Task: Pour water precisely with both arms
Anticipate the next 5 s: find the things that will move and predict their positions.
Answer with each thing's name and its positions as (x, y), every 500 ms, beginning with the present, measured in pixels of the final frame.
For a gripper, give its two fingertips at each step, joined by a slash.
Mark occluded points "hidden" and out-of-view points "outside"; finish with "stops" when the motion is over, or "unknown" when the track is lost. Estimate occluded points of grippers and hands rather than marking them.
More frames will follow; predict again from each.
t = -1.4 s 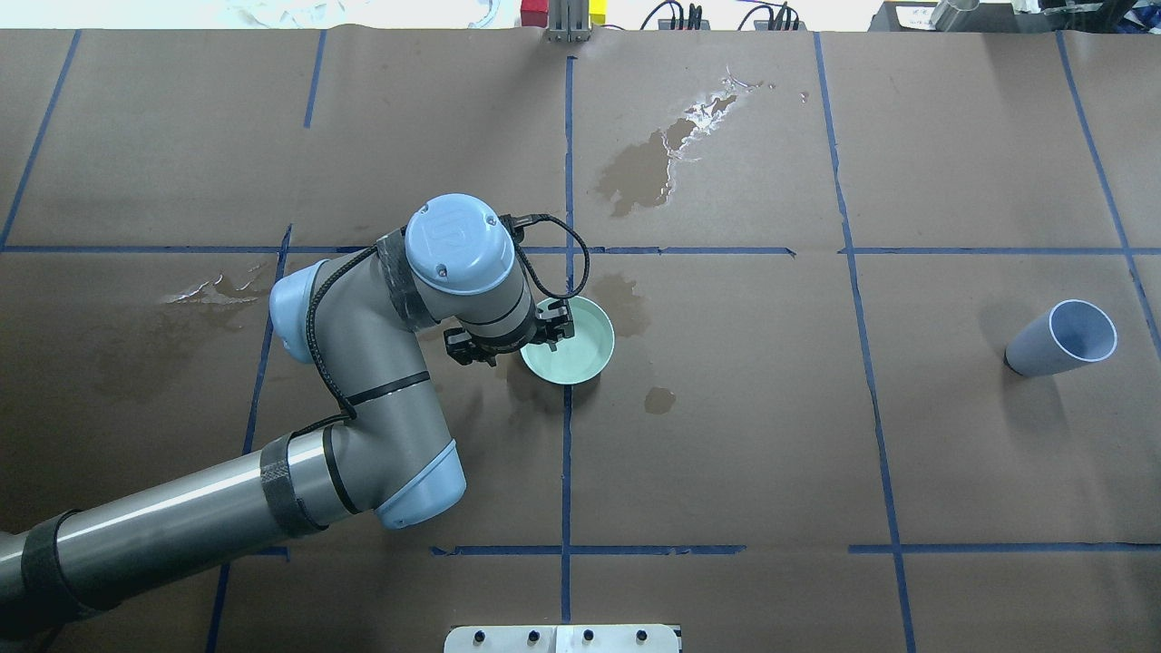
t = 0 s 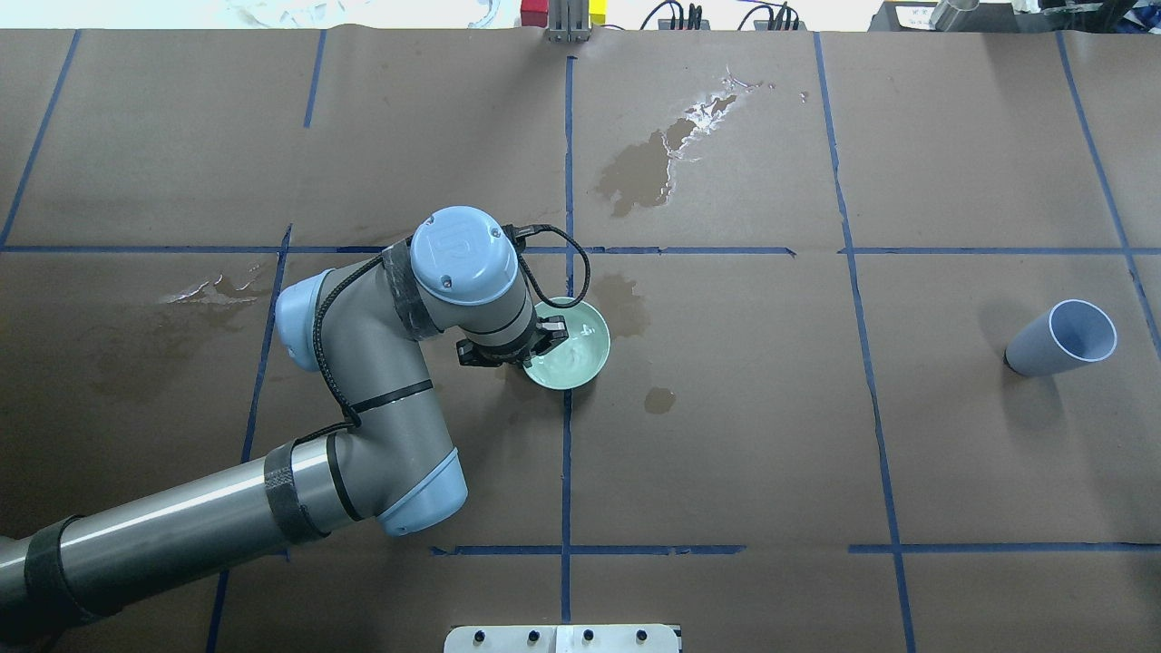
pale green bowl: (564, 345) (559, 342) (509, 336) (442, 329) (356, 331) (253, 343) (165, 352) (125, 354) (103, 356) stops
robot's left gripper: (515, 361)/(528, 358) (514, 351)/(516, 351) (462, 342)/(464, 341) (401, 338)/(403, 338) (313, 338)/(315, 337) (205, 345)/(206, 345) (116, 351)/(118, 351) (69, 353)/(71, 353) (57, 357)/(59, 357) (46, 354)/(70, 355) outside/(52, 312)

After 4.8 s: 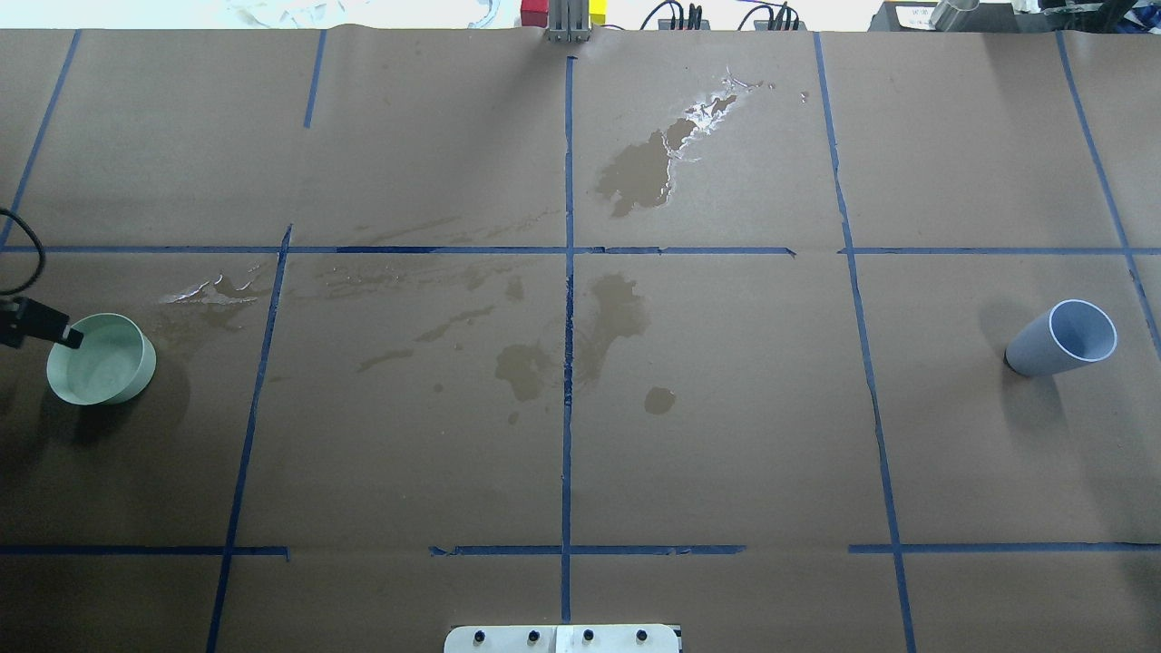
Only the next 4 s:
robot's left gripper: (23, 339)/(73, 340) outside/(2, 277) outside outside outside outside outside stops

